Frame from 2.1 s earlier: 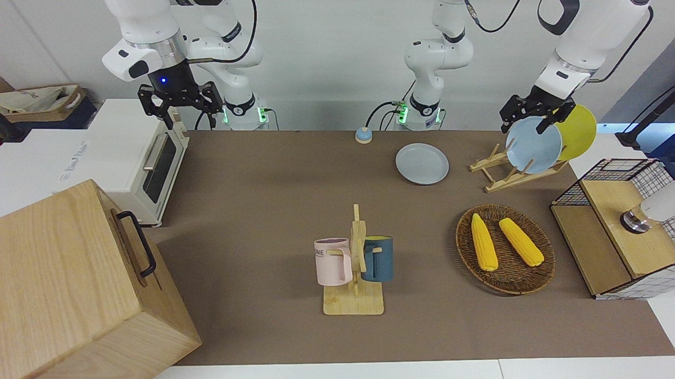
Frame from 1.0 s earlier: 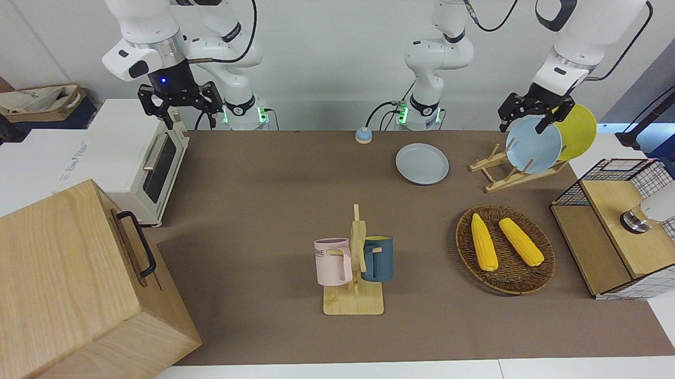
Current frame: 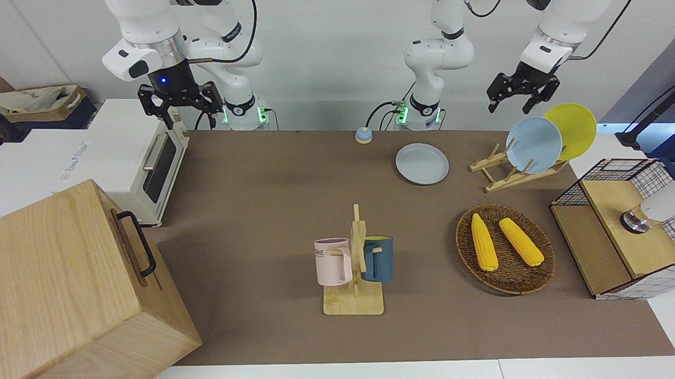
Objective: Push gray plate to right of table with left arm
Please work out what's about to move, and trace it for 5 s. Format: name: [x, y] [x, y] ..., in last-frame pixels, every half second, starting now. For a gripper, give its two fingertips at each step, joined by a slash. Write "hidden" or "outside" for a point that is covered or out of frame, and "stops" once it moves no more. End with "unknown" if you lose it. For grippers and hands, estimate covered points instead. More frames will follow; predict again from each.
gray plate: [422, 163] [422, 163] [422, 163] [422, 163] [422, 163] [422, 163] [422, 163] [422, 163] [421, 166] [418, 171] [408, 174]
robot's left gripper: [493, 111]/[524, 111] [470, 114]/[500, 114] [459, 132]/[487, 132] [449, 145]/[475, 145] [445, 152]/[471, 152] [440, 161]/[465, 161] [436, 167]/[460, 168] [438, 171]/[454, 171] [444, 171]/[447, 171] [442, 171]/[444, 171] [431, 174]/[433, 173]

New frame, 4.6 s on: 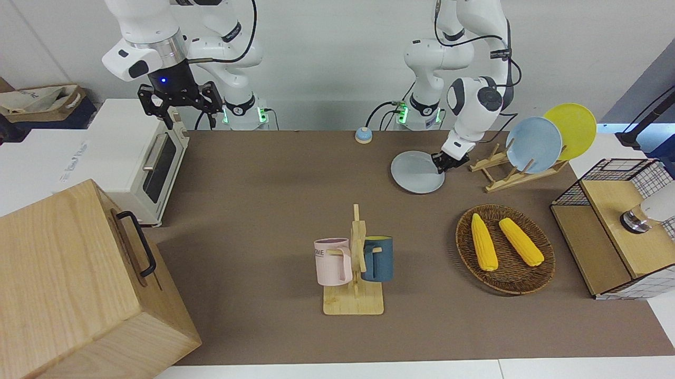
gray plate: [418, 172] [405, 174] [392, 177] [376, 179] [354, 178] [337, 180] [322, 182] [308, 185] [300, 187] stops
robot's left gripper: [440, 172]/[442, 172] [428, 174]/[430, 174] [415, 175]/[417, 174] [400, 175]/[402, 175] [377, 174]/[379, 174] [359, 176]/[361, 175] [342, 178]/[344, 177] [330, 179]/[332, 178] [322, 180]/[324, 180] [321, 181]/[324, 180] [313, 181]/[334, 176]

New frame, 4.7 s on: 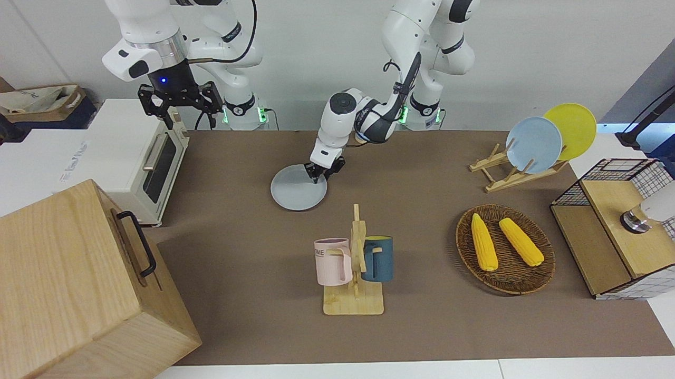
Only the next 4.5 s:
robot's left gripper: [316, 182]/[326, 180] [313, 180]/[336, 174] [328, 174]/[353, 168] [353, 162]/[379, 156] [395, 146]/[424, 142] [433, 140]/[462, 138] [477, 127]/[509, 127] [506, 120]/[539, 121] [512, 119]/[545, 119] [512, 118]/[545, 120]

